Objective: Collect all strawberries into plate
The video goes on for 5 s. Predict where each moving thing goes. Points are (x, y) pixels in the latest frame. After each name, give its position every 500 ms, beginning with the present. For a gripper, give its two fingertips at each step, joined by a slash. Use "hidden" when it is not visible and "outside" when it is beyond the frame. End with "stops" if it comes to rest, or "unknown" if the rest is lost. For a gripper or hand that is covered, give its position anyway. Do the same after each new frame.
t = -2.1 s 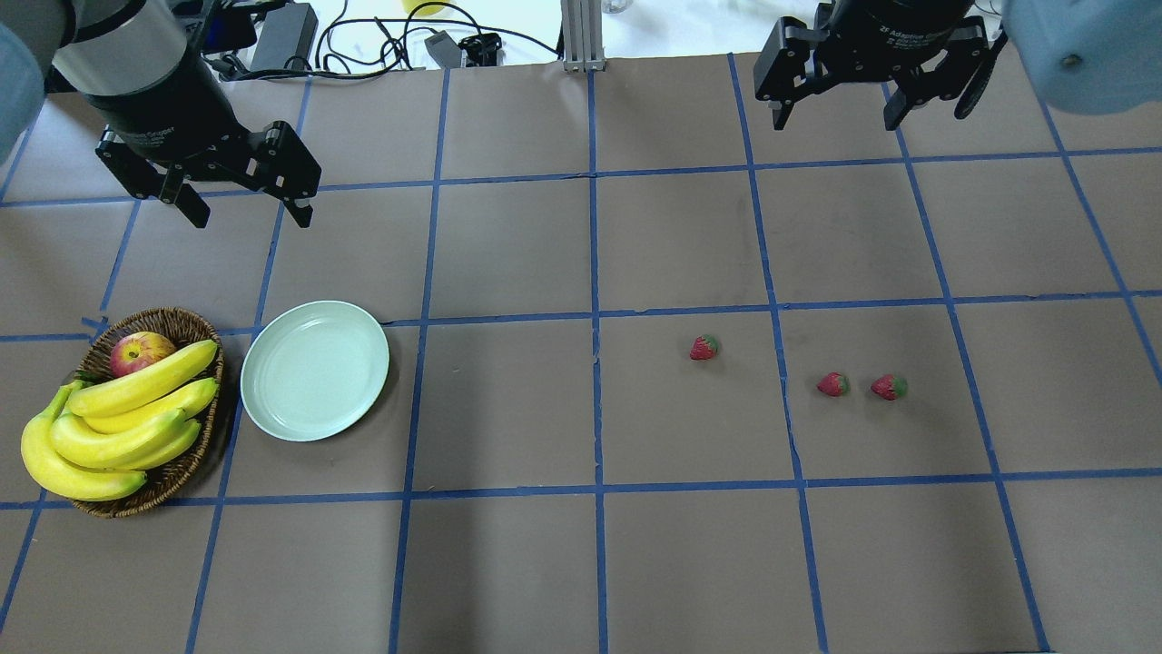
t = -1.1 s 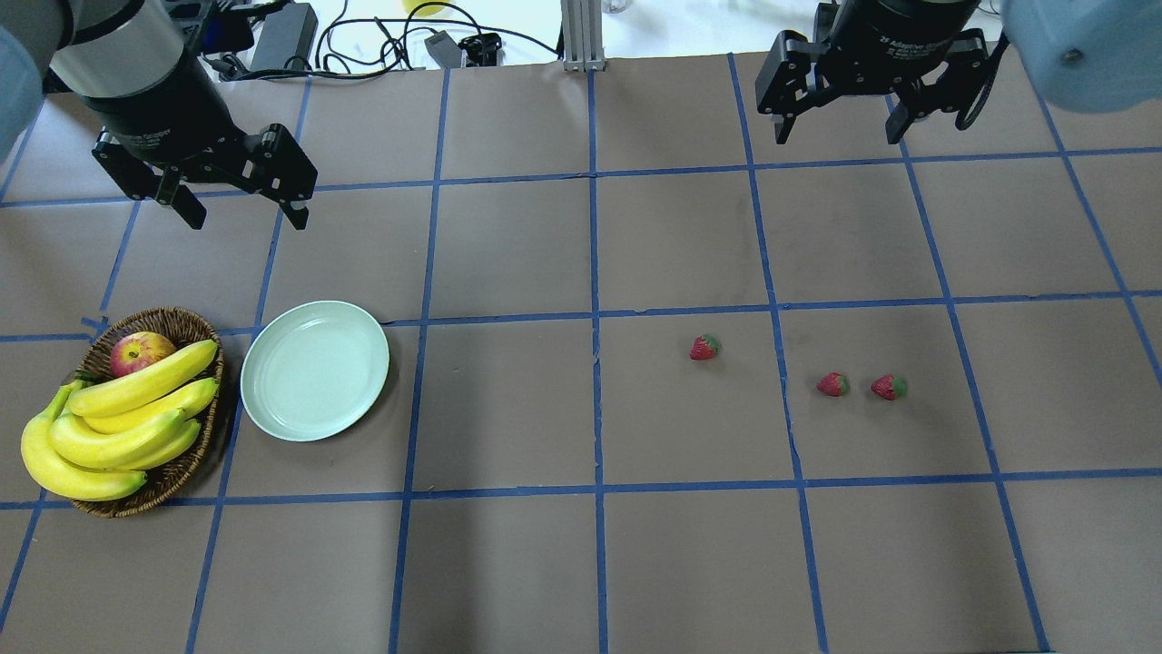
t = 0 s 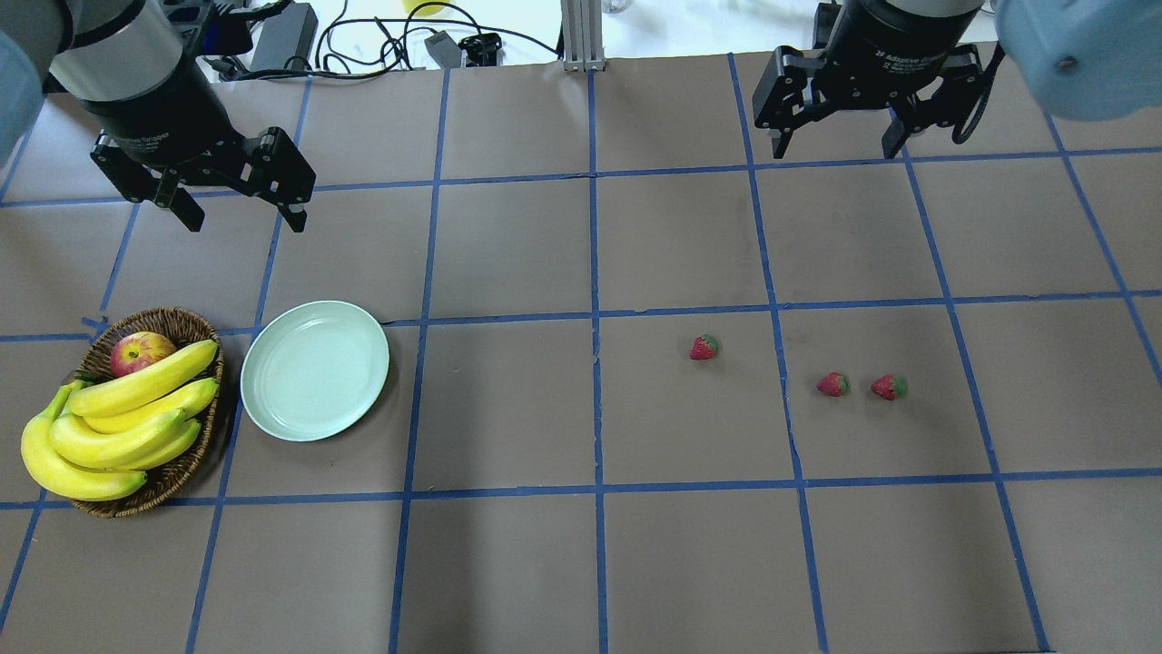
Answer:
red strawberry: (704, 347) (704, 347) (704, 347) (704, 347) (704, 347) hidden (704, 347) (704, 347) (701, 349) (699, 336) (643, 328)
robot's right gripper: (779, 150)/(881, 151) (775, 150)/(876, 151) (749, 182)/(841, 183) (711, 240)/(790, 243) (676, 340)/(743, 342) (678, 374)/(737, 375) (682, 357)/(725, 358) (681, 349)/(722, 350) (685, 344)/(716, 345) (688, 335)/(710, 336) (630, 323)/(652, 327)

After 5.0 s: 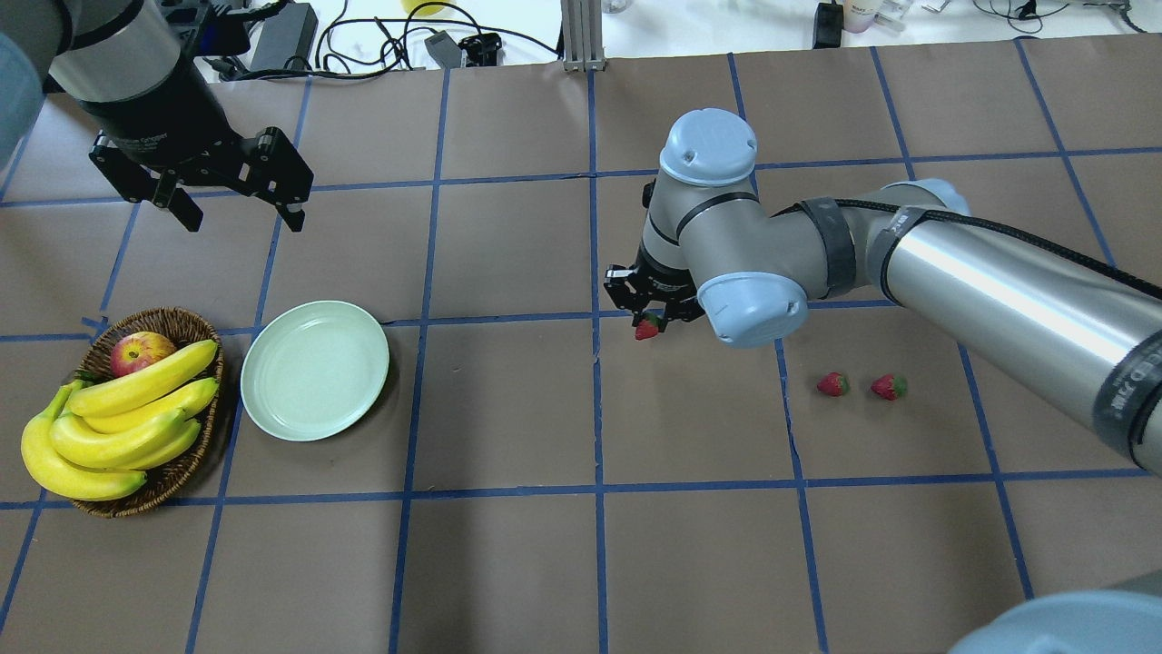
red strawberry: (648, 327) (525, 348) (493, 363) stops
robot's left gripper: (204, 226)/(298, 225) (204, 226)/(297, 225) (205, 227)/(298, 226) (205, 226)/(298, 225) (205, 226)/(298, 225) (225, 240)/(315, 237) (328, 290)/(404, 289) (414, 328)/(481, 334) (451, 357)/(512, 371) (462, 369)/(514, 383) (480, 370)/(501, 376)
robot's right gripper: (635, 322)/(658, 326) (512, 343)/(535, 348) (476, 353)/(512, 361) (523, 322)/(592, 327) (672, 241)/(750, 251) (750, 292)/(821, 300) (804, 350)/(866, 356) (801, 367)/(862, 373) (800, 379)/(860, 384) (802, 384)/(856, 389) (805, 386)/(851, 390)

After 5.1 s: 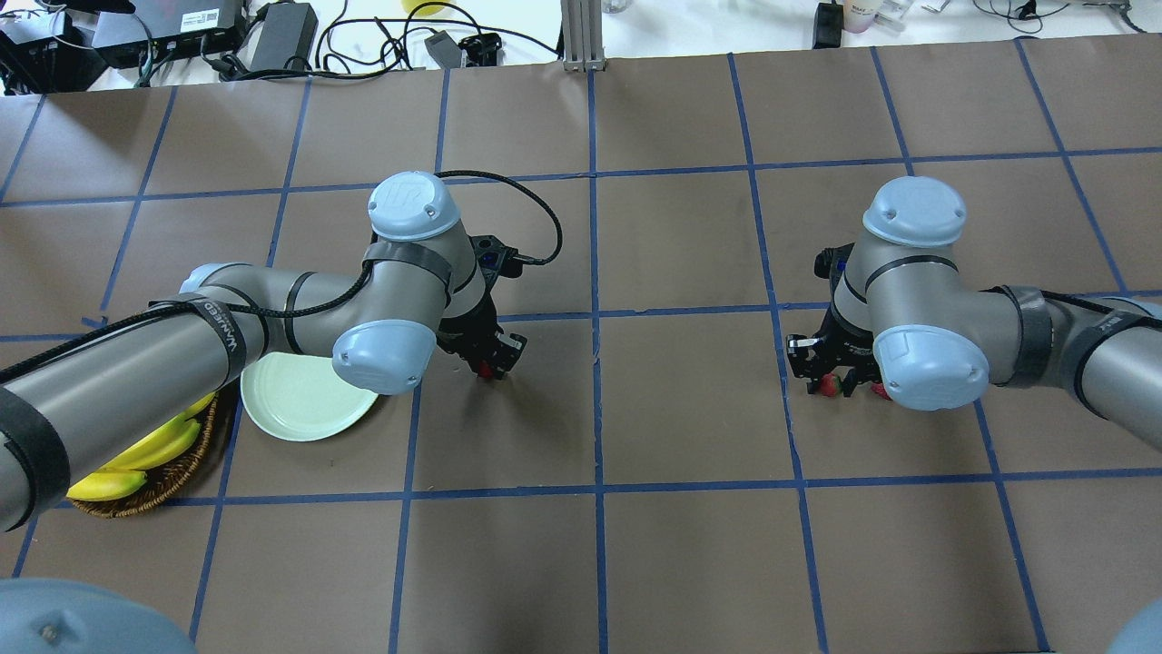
red strawberry: (488, 367) (419, 314) (331, 291) (298, 326) (319, 342) (352, 338) hidden hidden hidden hidden hidden
red strawberry: (830, 383) (797, 359) (707, 334) (567, 341) (495, 367) (477, 403) (473, 405) stops
robot's left gripper: (481, 367)/(500, 373) (449, 310)/(470, 314) (320, 292)/(342, 294) (285, 333)/(307, 335) (255, 322)/(302, 325) (226, 270)/(297, 279) (252, 260)/(325, 269) (367, 321)/(441, 315) (427, 382)/(493, 368) (437, 399)/(500, 385) (453, 405)/(491, 397)
robot's right gripper: (809, 387)/(847, 391) (814, 374)/(841, 377) (695, 335)/(721, 341) (527, 337)/(551, 345) (492, 364)/(518, 372) (506, 347)/(572, 361) (669, 308)/(742, 318) (808, 320)/(880, 322) (846, 365)/(912, 366) (853, 395)/(910, 396) (872, 397)/(897, 397)

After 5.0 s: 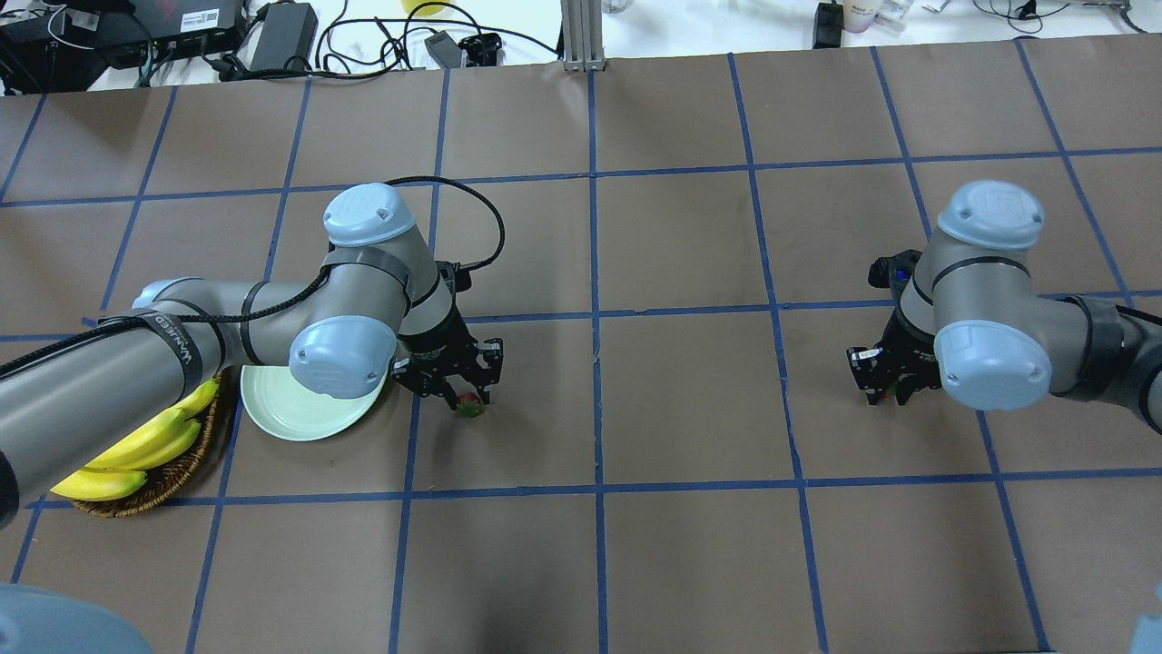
red strawberry: (468, 403) (450, 359) (341, 325) (292, 337) (289, 354) (285, 371) (267, 374) stops
red strawberry: hidden (822, 325) (696, 321) (604, 322) (559, 324) (516, 325) (516, 325) (516, 325) (516, 325) (517, 326) (516, 315)
robot's left gripper: (451, 405)/(492, 397) (449, 369)/(471, 364) (336, 314)/(359, 312) (279, 348)/(302, 346) (262, 341)/(315, 337) (284, 310)/(352, 308) (362, 303)/(426, 290) (444, 288)/(506, 282) (492, 310)/(551, 314) (498, 321)/(550, 328) (516, 326)/(537, 328)
robot's right gripper: (872, 398)/(897, 398) (822, 342)/(847, 344) (679, 331)/(702, 337) (548, 338)/(570, 344) (504, 351)/(540, 359) (512, 327)/(581, 338) (638, 234)/(717, 249) (745, 180)/(843, 196) (759, 156)/(864, 169) (768, 151)/(875, 163) (763, 142)/(868, 151)

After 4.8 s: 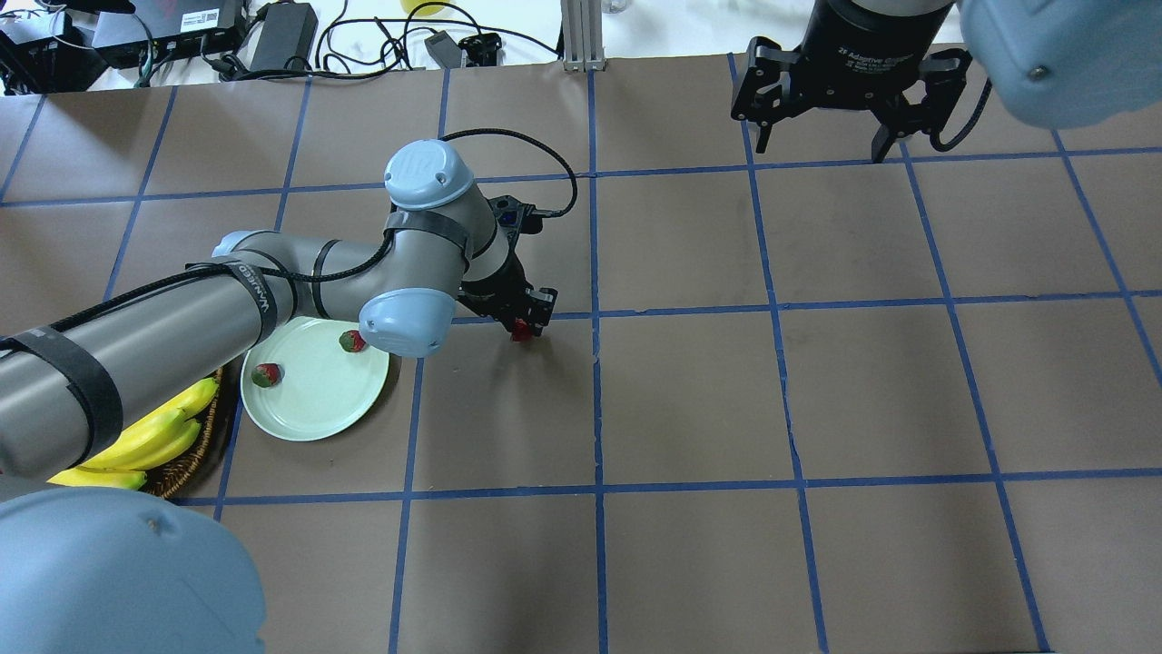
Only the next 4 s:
red strawberry: (521, 327) (506, 291) (355, 256) (290, 297) (281, 327) (277, 350) stops
robot's left gripper: (508, 325)/(545, 330) (504, 297)/(524, 300) (356, 248)/(380, 249) (268, 306)/(292, 307) (270, 326)/(303, 326) (241, 289)/(309, 290) (239, 211)/(317, 214) (237, 182)/(324, 180) (246, 186)/(334, 180)

